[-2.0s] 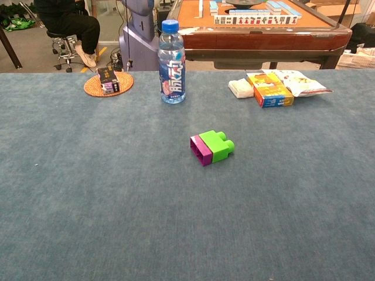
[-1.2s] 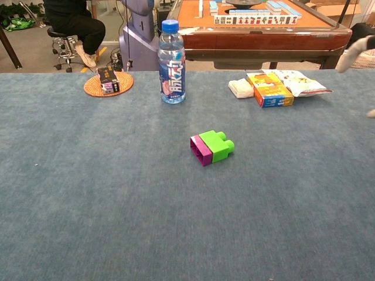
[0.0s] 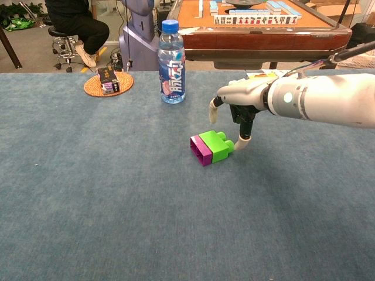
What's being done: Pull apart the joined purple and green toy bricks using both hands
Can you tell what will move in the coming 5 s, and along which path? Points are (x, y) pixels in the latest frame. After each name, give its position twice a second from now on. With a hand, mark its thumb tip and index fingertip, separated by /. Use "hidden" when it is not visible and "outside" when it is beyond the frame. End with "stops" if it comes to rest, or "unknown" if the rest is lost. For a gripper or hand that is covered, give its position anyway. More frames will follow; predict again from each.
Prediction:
purple toy brick: (202, 150) (202, 150) (202, 150) (204, 149) (203, 118) (189, 81) (171, 79) (154, 76) (146, 74) (144, 76) (137, 82)
green toy brick: (216, 146) (216, 146) (216, 146) (219, 145) (218, 115) (206, 81) (188, 81) (172, 80) (165, 79) (162, 82) (155, 87)
left robot hand: outside outside outside outside outside (0, 85)/(4, 35) (39, 78)/(47, 26) (74, 80)/(82, 30) (102, 83)/(106, 33) (117, 89)/(112, 42) (123, 92)/(114, 49)
right robot hand: (236, 148)/(213, 122) (227, 155)/(204, 129) (225, 157)/(204, 132) (226, 156)/(209, 131) (226, 128)/(210, 101) (212, 96)/(197, 64) (193, 97)/(181, 64) (175, 95)/(165, 63) (167, 95)/(159, 62) (163, 97)/(158, 66) (157, 102)/(151, 71)

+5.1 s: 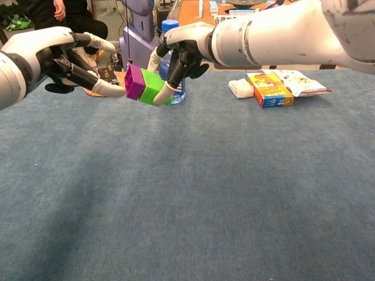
purple toy brick: (136, 83) (131, 81) (127, 80) (128, 82) (129, 84) (129, 84) (129, 83) (129, 81) (126, 80) (126, 98) (127, 135)
green toy brick: (154, 88) (150, 87) (145, 87) (146, 88) (148, 90) (147, 90) (147, 90) (149, 91) (154, 92) (183, 105) (218, 129)
left robot hand: (124, 92)/(114, 50) (132, 90)/(119, 47) (133, 90)/(118, 49) (132, 92)/(120, 58) (131, 94)/(122, 65) (133, 94)/(123, 68) (135, 93)/(124, 69) (135, 92)/(124, 67) (132, 90)/(120, 66) (129, 109)/(121, 83) (127, 136)/(122, 98)
right robot hand: (156, 102)/(151, 71) (151, 102)/(147, 70) (146, 102)/(143, 70) (148, 104)/(143, 72) (149, 105)/(144, 73) (149, 106)/(144, 73) (148, 106)/(143, 73) (150, 106)/(145, 73) (156, 107)/(151, 75) (188, 119)/(179, 90) (225, 134)/(207, 99)

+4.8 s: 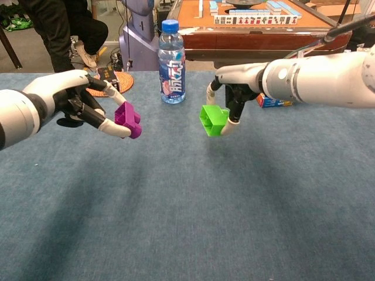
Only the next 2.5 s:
purple toy brick: (128, 120) (127, 157) stops
green toy brick: (216, 121) (222, 140) stops
left robot hand: (129, 133)/(125, 104) (106, 133)/(101, 81) (13, 97)/(9, 42) outside outside outside
right robot hand: (223, 133)/(210, 106) (241, 132)/(217, 85) (311, 112)/(282, 63) outside outside outside

